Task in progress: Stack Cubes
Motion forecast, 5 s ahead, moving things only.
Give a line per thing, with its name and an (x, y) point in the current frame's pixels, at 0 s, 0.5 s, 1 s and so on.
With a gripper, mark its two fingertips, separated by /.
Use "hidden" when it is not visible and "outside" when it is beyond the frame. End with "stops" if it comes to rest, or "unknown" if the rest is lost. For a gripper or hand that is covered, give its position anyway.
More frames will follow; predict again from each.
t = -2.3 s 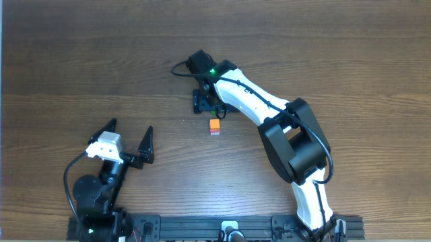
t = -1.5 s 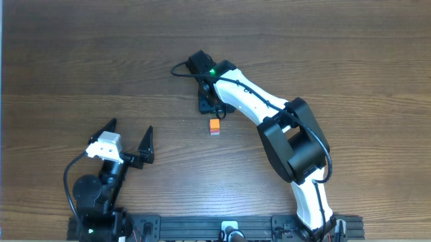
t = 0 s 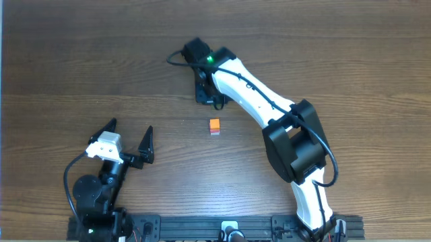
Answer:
robot's right gripper: (210, 100)/(216, 100) (212, 100)/(219, 99) (210, 113)/(217, 112) (211, 118)/(217, 117) (209, 121)/(215, 121) (208, 122)/(214, 121) (209, 121)/(215, 121) (209, 121)/(215, 121) (210, 121)/(216, 121) (206, 121)/(219, 121) (197, 122)/(229, 121)

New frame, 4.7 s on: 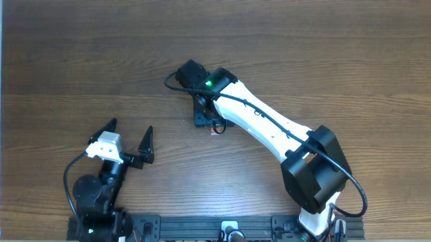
robot's right gripper: (204, 121)/(221, 121) (201, 121)/(233, 120) (199, 83)/(231, 83) (202, 91)/(231, 90) (203, 92)/(226, 91) (208, 94)/(221, 93) (212, 93)/(217, 93) (213, 95)/(218, 95) (217, 82)/(223, 82) (218, 114)/(224, 113) (212, 117)/(218, 117)

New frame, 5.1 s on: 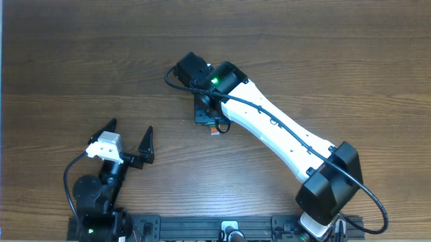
robot's right gripper: (211, 117)/(217, 117) (209, 120)/(215, 120) (209, 120)/(214, 120) (209, 122)/(214, 122) (202, 122)/(221, 122) (195, 122)/(229, 121) (203, 73)/(239, 71) (276, 40)/(322, 38) (324, 74)/(372, 79) (312, 113)/(355, 114) (302, 123)/(340, 122)

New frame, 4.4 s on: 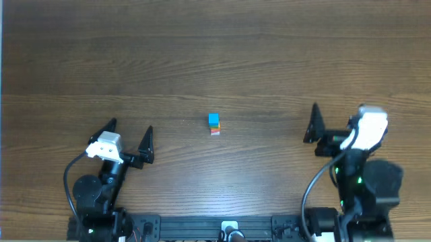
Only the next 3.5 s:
robot's right gripper: (314, 107)/(357, 109) (303, 123)/(342, 122) (296, 124)/(332, 123) stops

